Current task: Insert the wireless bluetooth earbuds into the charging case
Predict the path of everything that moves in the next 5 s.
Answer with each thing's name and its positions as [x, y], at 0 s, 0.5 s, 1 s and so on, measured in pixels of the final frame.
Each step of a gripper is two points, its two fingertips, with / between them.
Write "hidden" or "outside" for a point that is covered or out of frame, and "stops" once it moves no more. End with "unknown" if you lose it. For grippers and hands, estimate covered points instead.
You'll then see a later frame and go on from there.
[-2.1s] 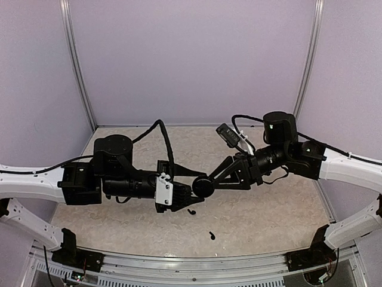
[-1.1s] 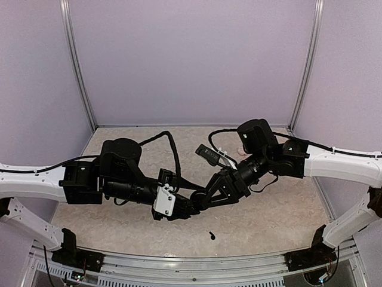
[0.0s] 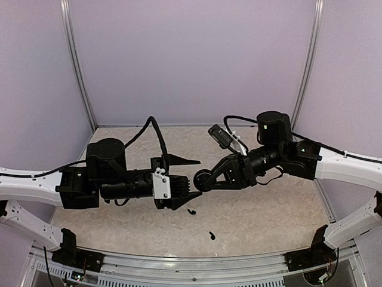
black round charging case: [204, 180] [203, 178] [201, 178] [200, 181] [199, 182] [204, 174] [213, 160] [217, 161] [216, 160] [215, 162] [214, 166]
robot's left gripper: [199, 163]/[201, 193] [203, 166]/[206, 190] [201, 167]/[203, 188] [201, 171]/[202, 192] [201, 171]/[201, 193] [198, 158]/[201, 201] [183, 127]/[202, 158] [200, 142]/[214, 168] [199, 142]/[211, 162] [195, 134]/[207, 153] [188, 135]/[201, 155]
robot's right gripper: [205, 186]/[203, 184] [203, 183]/[202, 181] [204, 185]/[202, 182] [204, 185]/[202, 183] [204, 188]/[201, 186] [204, 184]/[202, 183] [216, 167]/[215, 162] [217, 168]/[217, 162] [217, 168]/[216, 161] [216, 174]/[215, 167] [217, 178]/[216, 171]

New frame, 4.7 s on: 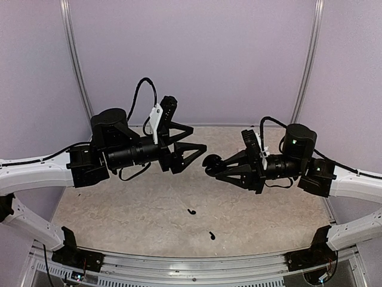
black round charging case: [214, 165] [215, 167] [219, 168] [224, 168] [233, 165] [243, 160] stops
robot's left gripper: [192, 130]/[205, 147] [191, 139]/[203, 163] [197, 142]/[208, 163] [199, 143]/[209, 166] [176, 139]/[186, 165] [182, 173]/[189, 188] [186, 189]/[190, 197] [186, 200]/[190, 207] [189, 210]/[192, 217] [191, 215]/[195, 222] [189, 193]/[195, 201]
robot's right gripper: [216, 176]/[215, 169] [217, 178]/[216, 171] [217, 180]/[216, 173] [221, 182]/[220, 175] [234, 174]/[233, 168] [244, 169]/[244, 163] stops

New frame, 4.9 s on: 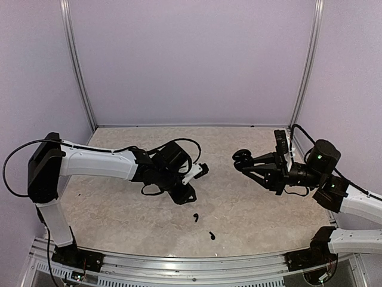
black earbud: [212, 236] [212, 236] [212, 236] [212, 236] [212, 236] [212, 236] [214, 233] [207, 220] [204, 214] stops
robot's left gripper: [189, 193]/[195, 200] [184, 200]/[190, 214] [192, 206]/[197, 219] [190, 206]/[194, 218] [197, 208]/[199, 221] [209, 220]/[208, 236] [215, 222]/[215, 236] [207, 202]/[211, 214] [194, 188]/[198, 201] [195, 204]/[196, 214] [197, 207]/[197, 217]

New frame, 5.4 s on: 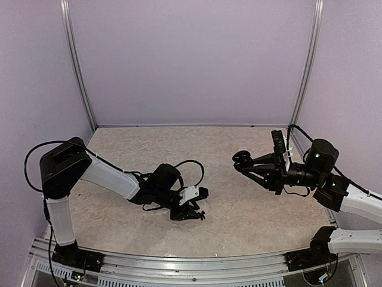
black round charging case: [242, 161] [242, 162] [240, 165] [238, 168] [233, 172] [227, 176] [225, 170] [223, 168] [221, 166] [221, 165] [221, 163]
black earbud: [199, 216] [200, 212] [202, 192] [203, 172] hidden hidden hidden hidden hidden hidden hidden
robot's left gripper: [198, 209]/[198, 217] [199, 212]/[199, 218] [197, 212]/[197, 216] [198, 178]/[199, 183] [204, 158]/[206, 163] [212, 167]/[214, 173] [219, 166]/[221, 172] [220, 158]/[222, 163] [221, 158]/[223, 163] [221, 156]/[223, 161] [221, 153]/[223, 158]
robot's right gripper: [243, 170]/[244, 165] [243, 170]/[244, 166] [243, 170]/[244, 165] [242, 176]/[242, 170] [233, 185]/[232, 179] [228, 188]/[227, 181] [226, 181]/[225, 175] [223, 182]/[223, 176] [223, 179]/[223, 174] [222, 177]/[222, 172] [220, 174]/[221, 169]

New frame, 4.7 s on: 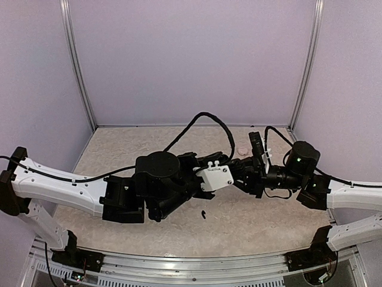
black round charging case: [221, 164] [220, 162] [220, 159] [219, 156] [219, 156] [219, 156] [220, 157] [219, 160] [221, 163] [223, 166] [224, 166]
black earbud: hidden hidden hidden hidden hidden hidden [209, 143] [204, 143] [213, 156] [229, 170] hidden
robot's left gripper: [220, 155]/[222, 160] [220, 152]/[223, 157] [219, 152]/[222, 157] [218, 148]/[221, 153] [222, 147]/[225, 152] [224, 152]/[228, 158] [206, 142]/[209, 147] [195, 135]/[198, 139] [206, 149]/[209, 154] [223, 169]/[225, 175] [223, 160]/[226, 165]
robot's right gripper: [221, 175]/[222, 170] [220, 173]/[221, 169] [220, 171]/[220, 166] [219, 167]/[219, 163] [218, 165]/[219, 161] [218, 165]/[220, 161] [220, 166]/[221, 161] [220, 169]/[221, 164] [220, 174]/[220, 167] [223, 177]/[222, 170] [224, 178]/[223, 171]

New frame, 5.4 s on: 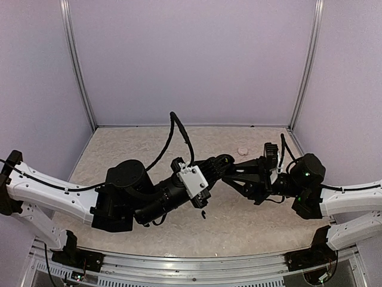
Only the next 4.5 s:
robot's left gripper: [225, 159]/[228, 164] [227, 157]/[230, 162] [229, 157]/[232, 162] [229, 156]/[232, 161] [229, 151]/[232, 156] [229, 153]/[232, 158] [231, 155]/[234, 160] [227, 149]/[230, 154] [227, 147]/[230, 151] [227, 150]/[231, 154]
robot's right gripper: [224, 178]/[223, 170] [223, 176]/[223, 169] [224, 175]/[224, 168] [224, 176]/[224, 169] [224, 176]/[224, 170] [226, 172]/[225, 166] stops

